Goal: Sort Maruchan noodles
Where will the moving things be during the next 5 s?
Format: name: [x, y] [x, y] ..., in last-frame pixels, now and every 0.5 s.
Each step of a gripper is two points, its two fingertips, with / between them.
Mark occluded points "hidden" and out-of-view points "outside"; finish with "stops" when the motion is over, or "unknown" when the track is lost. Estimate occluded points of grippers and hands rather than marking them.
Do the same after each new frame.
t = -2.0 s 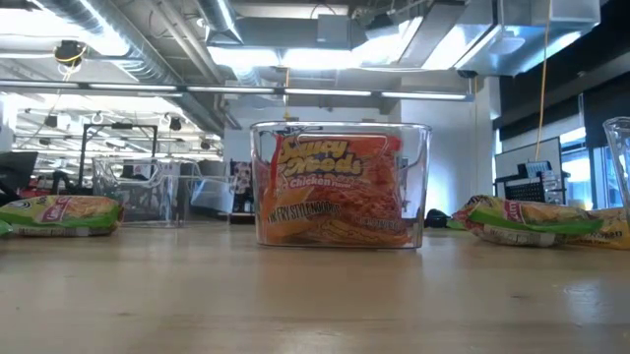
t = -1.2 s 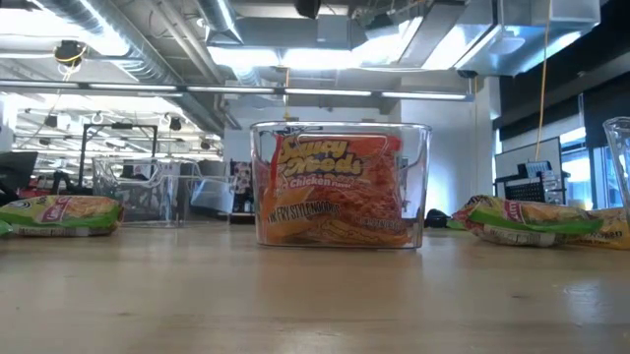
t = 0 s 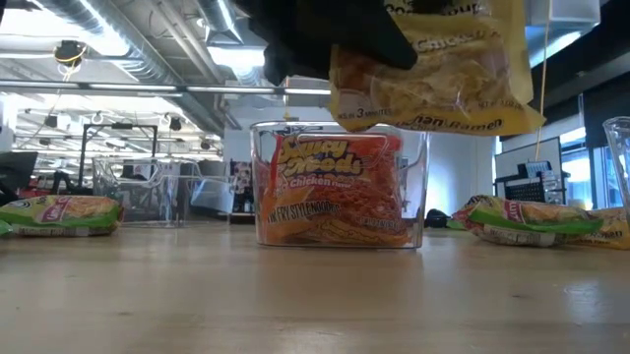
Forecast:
yellow chicken ramen packet: [433, 55] [441, 43] [514, 18] [612, 4] hidden hidden hidden hidden hidden hidden hidden
robot's left gripper: [394, 82]/[412, 65] [393, 83]/[416, 59] [359, 3]/outside outside outside [354, 1]/outside [354, 1]/outside [354, 1]/outside outside [274, 103]/[289, 92] [272, 184]/[286, 174]
robot's right gripper: outside/[408, 38] [424, 19]/[416, 40] outside outside outside outside outside outside outside [613, 20]/[563, 45] [516, 59]/[513, 63]

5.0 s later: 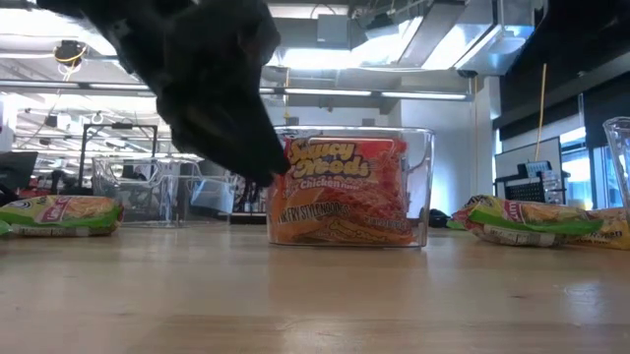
robot's left gripper: [272, 184]/[286, 174] [276, 104]/[285, 80] [298, 48]/[309, 21] [290, 114]/[298, 105] [274, 140]/[283, 137] [271, 159]/[279, 156] [278, 182]/[285, 176] [282, 181]/[289, 178] [269, 173]/[277, 169] [260, 144]/[267, 137] [275, 116]/[270, 90]
robot's right gripper: [516, 59]/[513, 63] [488, 136]/[487, 137] [484, 142]/[484, 140] [440, 133]/[443, 129] [411, 150]/[416, 150] [402, 175]/[410, 173] [372, 177]/[382, 179] [352, 173]/[361, 177] [404, 145]/[406, 151] [546, 130]/[545, 143] outside

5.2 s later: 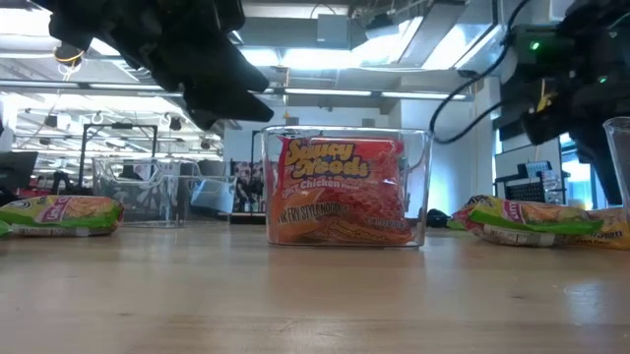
clear plastic bin: [346, 186] [346, 186] [346, 186] [346, 186] [343, 186] [327, 186] [322, 186] stops
red-orange Saucy Noods packet: [342, 192] [342, 192] [342, 192] [342, 192] [338, 192] [323, 192] [319, 192] stops
yellow chicken ramen packet: [608, 227] [586, 225] [572, 224] [569, 224] [557, 223] [555, 223] [543, 226] [526, 229] [515, 233] [523, 239] [505, 256]
green and pink ramen packet: [526, 221] [490, 221] [474, 220] [472, 220] [458, 220] [452, 220] [457, 220] [462, 221] stops
robot's left gripper: [273, 117]/[268, 91] [272, 117]/[268, 90] [272, 117]/[267, 90] [272, 117]/[267, 90] [272, 117]/[268, 90] [273, 116]/[268, 88] [258, 111]/[250, 70] [213, 48]/outside [340, 51]/outside [396, 221]/[430, 204] [359, 317]/[383, 254]
robot's right gripper: [628, 189]/[628, 189] [586, 209]/[586, 210] [494, 178]/[494, 179] [555, 198]/[554, 199] [525, 197]/[525, 198] [539, 174]/[538, 176] [544, 184]/[543, 185] [503, 163]/[500, 165] outside [628, 130]/[585, 137] [513, 154]/[473, 159]

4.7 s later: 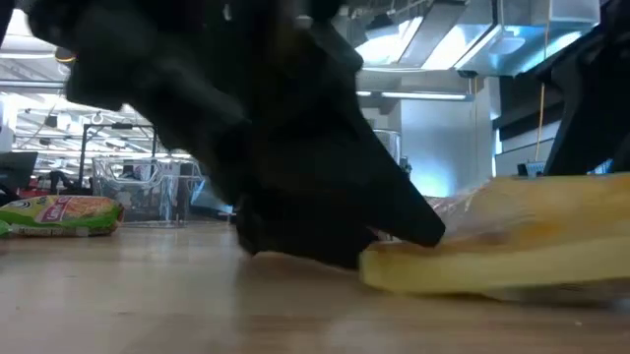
yellow chicken ramen packet: [527, 241] [494, 261] [477, 261] [484, 254] [489, 238] [489, 204] [481, 145] [472, 86] [537, 0] hidden hidden
robot's left gripper: [397, 278]/[433, 250] [308, 255]/[307, 148] [309, 200]/[329, 159] [318, 290]/[344, 293] [325, 294]/[353, 297] [325, 294]/[354, 297] [309, 253]/[319, 247] [280, 122]/[266, 76] [284, 123]/[273, 76] [293, 125]/[288, 80] [307, 131]/[313, 94]
robot's right gripper: [613, 161]/[558, 162] [490, 24]/[448, 69] [543, 88]/[515, 150] [508, 166]/[518, 234] [471, 127]/[482, 222] [394, 136]/[411, 214] [403, 139]/[405, 179] [445, 37]/[438, 73] outside outside outside

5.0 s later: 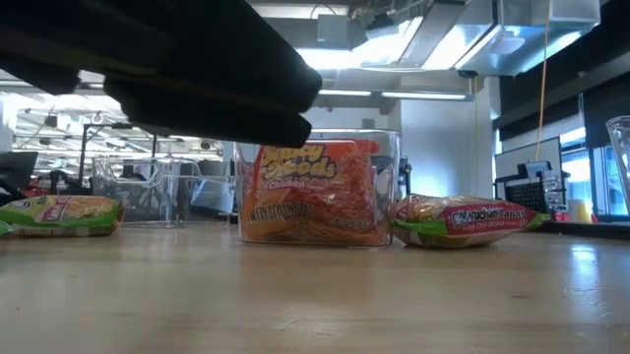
green and pink ramen packet: [2, 228] [2, 228] [2, 228] [2, 228] [2, 228] [13, 236] [21, 240] [22, 240] [31, 240] [45, 239] [46, 238]
robot's left gripper: [307, 131]/[313, 94] [306, 136]/[308, 90] [304, 54]/outside [29, 78]/outside outside outside [110, 85]/outside outside outside outside outside
robot's right gripper: outside outside outside outside outside outside/[498, 6] outside outside/[390, 6] [286, 20]/[287, 86] [279, 27]/[281, 92] [255, 20]/[259, 92]

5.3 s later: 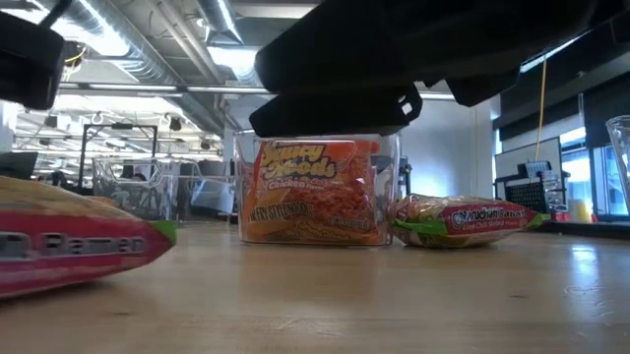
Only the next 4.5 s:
green and pink ramen packet: [465, 221] [465, 221] [465, 221] [465, 221] [465, 221] [465, 221] [463, 221] [455, 221] [446, 221] [441, 223]
green and pink ramen packet: [47, 238] [65, 246] [70, 250] [72, 251] [84, 237] [105, 190] [108, 137] [156, 95] [200, 58] [197, 86]
robot's left gripper: outside outside outside [31, 265]/[62, 182] [44, 238]/[45, 193] [56, 155]/[22, 109] [95, 79]/[74, 60] [171, 32]/[167, 28] [209, 49]/[207, 48] [204, 91]/[203, 92]
robot's right gripper: [256, 27]/[258, 91] [205, 120]/[217, 135] [146, 246]/[179, 216] [156, 245]/[189, 214] [177, 206]/[203, 184] [510, 184]/[419, 163] [499, 230]/[432, 192] [447, 239]/[402, 226] [424, 245]/[389, 243] [421, 230]/[393, 243]

